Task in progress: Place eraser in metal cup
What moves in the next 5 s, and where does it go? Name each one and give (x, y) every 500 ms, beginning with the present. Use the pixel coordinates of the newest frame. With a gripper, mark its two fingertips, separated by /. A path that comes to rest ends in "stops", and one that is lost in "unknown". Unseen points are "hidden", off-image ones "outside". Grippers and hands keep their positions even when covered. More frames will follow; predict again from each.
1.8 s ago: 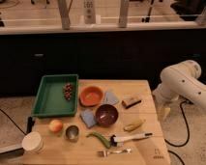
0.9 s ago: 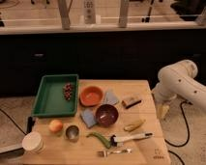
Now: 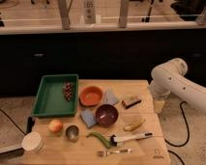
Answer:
robot's right gripper: (155, 113)/(147, 92) (154, 111)/(145, 91) (153, 110)/(144, 90) (152, 109)/(143, 90) (151, 109)/(141, 90) (150, 108)/(139, 91) (148, 108)/(137, 91) (147, 109)/(135, 92) (144, 109)/(133, 93) (143, 109)/(132, 93) (142, 109)/(131, 94)

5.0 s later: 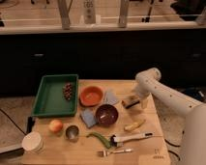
wooden eraser with black felt: (131, 102) (131, 102) (131, 102) (132, 102) (131, 102) (131, 101) (130, 101) (129, 101) (127, 101) (124, 101) (121, 101)
robot's right gripper: (142, 109)/(131, 94) (142, 110)/(131, 95) (142, 109)/(131, 96) (139, 106)/(135, 100) (138, 103)/(137, 102) (138, 101)/(137, 100) (137, 100)/(135, 98) (136, 99)/(134, 98) (133, 98)/(132, 97) (130, 98)/(129, 97) (127, 98)/(125, 96)

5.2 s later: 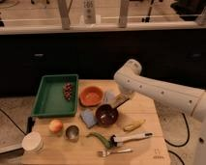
wooden eraser with black felt: (119, 101) (114, 103) (109, 104) (105, 105) (102, 106) (100, 106) (100, 107) (99, 107) (99, 108) stops
robot's right gripper: (125, 98)/(124, 96) (120, 98)/(118, 97) (114, 99)/(111, 98) (109, 99)/(107, 99) (107, 99)/(105, 99) (105, 100)/(103, 99) (106, 100)/(100, 99) (105, 100)/(99, 99) (104, 100)/(98, 100) (103, 100)/(98, 100) (104, 101)/(96, 101)

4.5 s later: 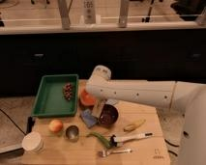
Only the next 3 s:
wooden eraser with black felt: (98, 108) (99, 109) (100, 110) (100, 110) (101, 112) (101, 113) (102, 113)
robot's right gripper: (103, 100)/(98, 100) (104, 101)/(96, 101) (103, 101)/(96, 102) (105, 101)/(94, 104) (104, 102)/(94, 105) (106, 102)/(92, 107) (104, 103)/(96, 107)

